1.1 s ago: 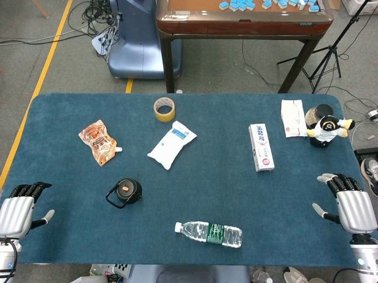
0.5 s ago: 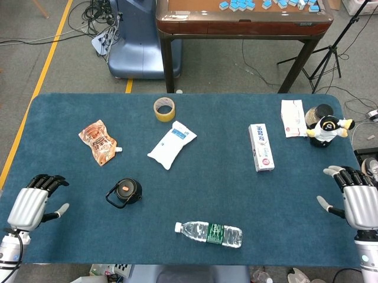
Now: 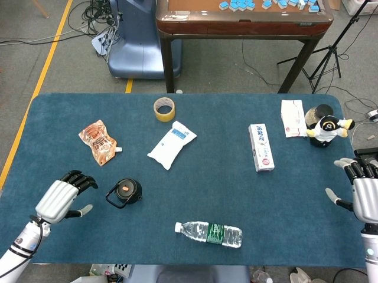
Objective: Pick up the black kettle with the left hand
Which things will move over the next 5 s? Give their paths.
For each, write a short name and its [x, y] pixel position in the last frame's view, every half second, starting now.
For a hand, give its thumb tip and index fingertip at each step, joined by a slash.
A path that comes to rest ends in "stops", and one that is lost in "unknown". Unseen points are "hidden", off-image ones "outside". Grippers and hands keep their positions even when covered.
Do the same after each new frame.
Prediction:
left robot hand: [91, 206]/[97, 187] [103, 212]/[112, 194] [111, 215]/[120, 196] [118, 216]/[125, 197] [119, 216]/[124, 197] [119, 216]/[119, 196] [125, 216]/[124, 196] [128, 217]/[127, 197] [127, 220]/[126, 200] [128, 222]/[127, 203] [128, 225]/[127, 205]
right robot hand: [326, 189]/[334, 163] [325, 189]/[333, 162] [326, 191]/[334, 165] [328, 192]/[335, 166] [327, 191]/[335, 164] [324, 187]/[332, 159] [327, 188]/[335, 160] [330, 191]/[339, 162] [332, 192]/[341, 164] [333, 194]/[343, 166] [334, 195]/[344, 168]

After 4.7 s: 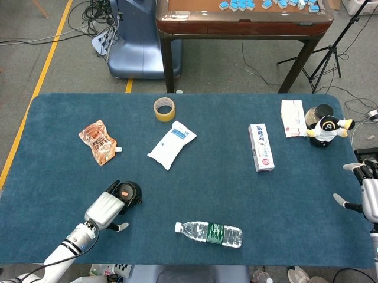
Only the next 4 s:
black kettle: [126, 196] [126, 197] [126, 198] [124, 200] [114, 195] [106, 189] [103, 188] stops
left robot hand: [128, 224]/[127, 204] [129, 225]/[128, 206] [132, 223]/[126, 204] [135, 214]/[123, 198] [126, 197]/[114, 187] [114, 183]/[103, 179] [108, 175]/[100, 176] stops

